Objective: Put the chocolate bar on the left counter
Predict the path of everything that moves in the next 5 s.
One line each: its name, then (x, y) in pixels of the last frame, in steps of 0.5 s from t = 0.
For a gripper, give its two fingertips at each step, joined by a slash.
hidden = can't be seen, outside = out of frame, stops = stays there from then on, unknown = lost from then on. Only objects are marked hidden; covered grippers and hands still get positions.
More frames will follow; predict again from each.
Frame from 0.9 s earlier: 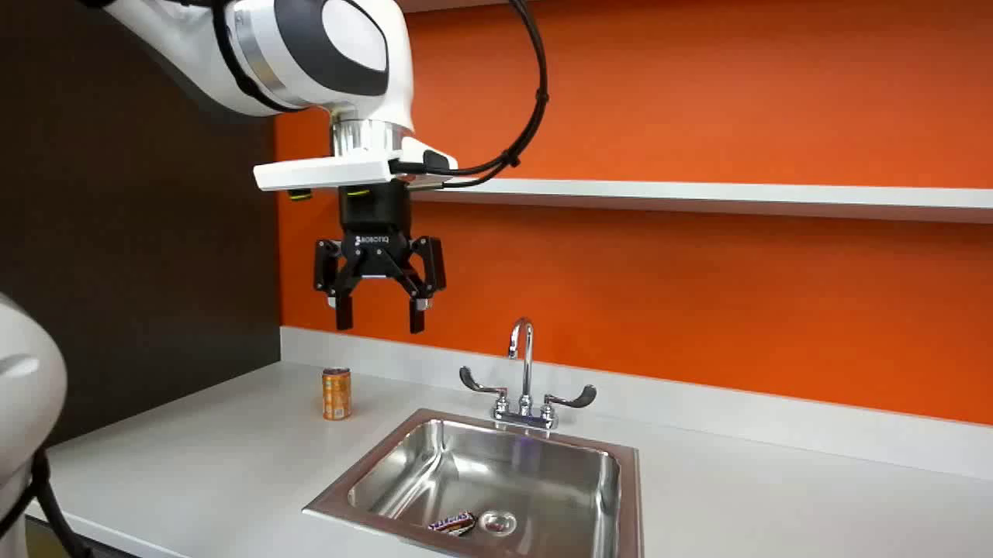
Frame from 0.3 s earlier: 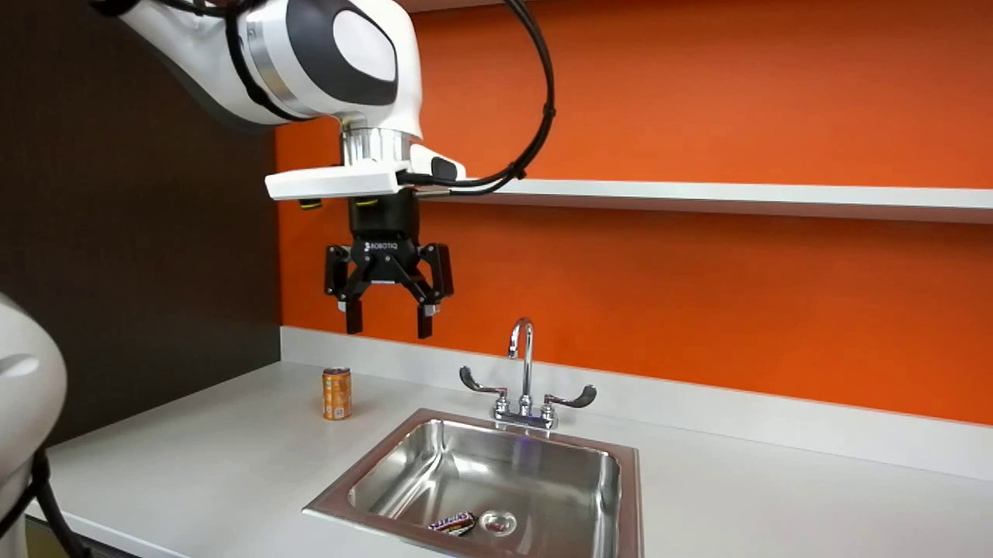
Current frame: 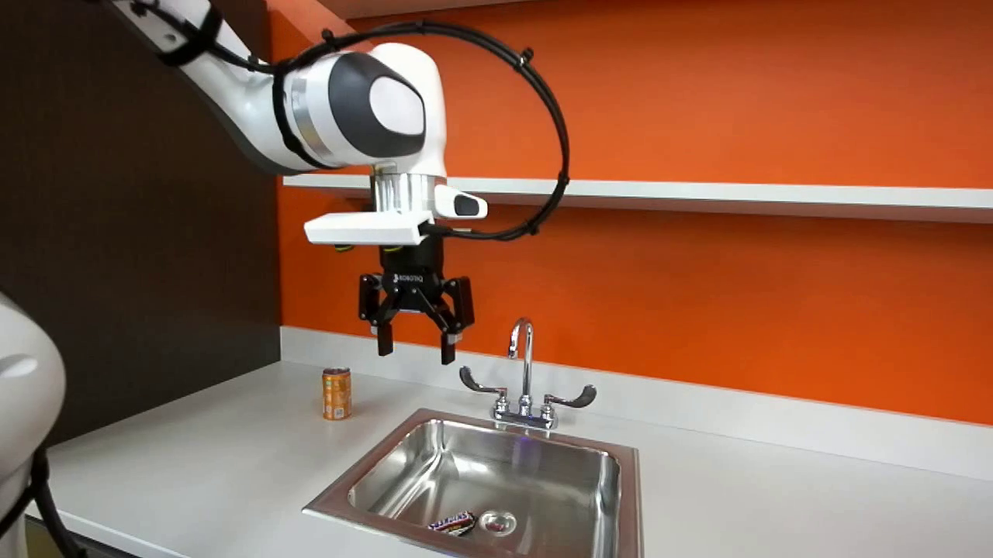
gripper: (448, 361)/(388, 354) (464, 401)/(413, 390) (470, 436)/(425, 422) (467, 467)/(427, 452) (456, 490)/(421, 473) (454, 511)/(422, 493) (459, 515)/(427, 497) (459, 517)/(427, 499) (461, 529)/(429, 511) (460, 534)/(429, 516) (452, 539)/(435, 528)

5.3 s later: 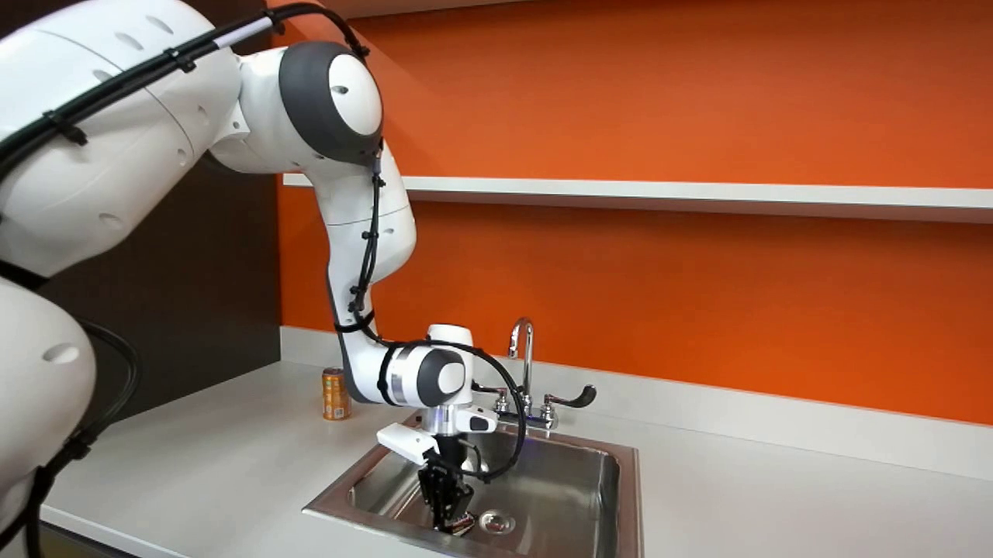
Snickers chocolate bar: (445, 530) (445, 528) (440, 514) (431, 484) (418, 459) (389, 442) (347, 442) (323, 452) (318, 459) stops
gripper: (446, 539)/(439, 534) (445, 538)/(439, 534) (439, 518)/(434, 515) (433, 487)/(427, 484) (425, 460)/(419, 458) (397, 442)/(389, 442) (352, 438)/(343, 440) (328, 455)/(312, 459) (352, 442)/(306, 452) (360, 431)/(308, 435) (352, 439)/(302, 434)

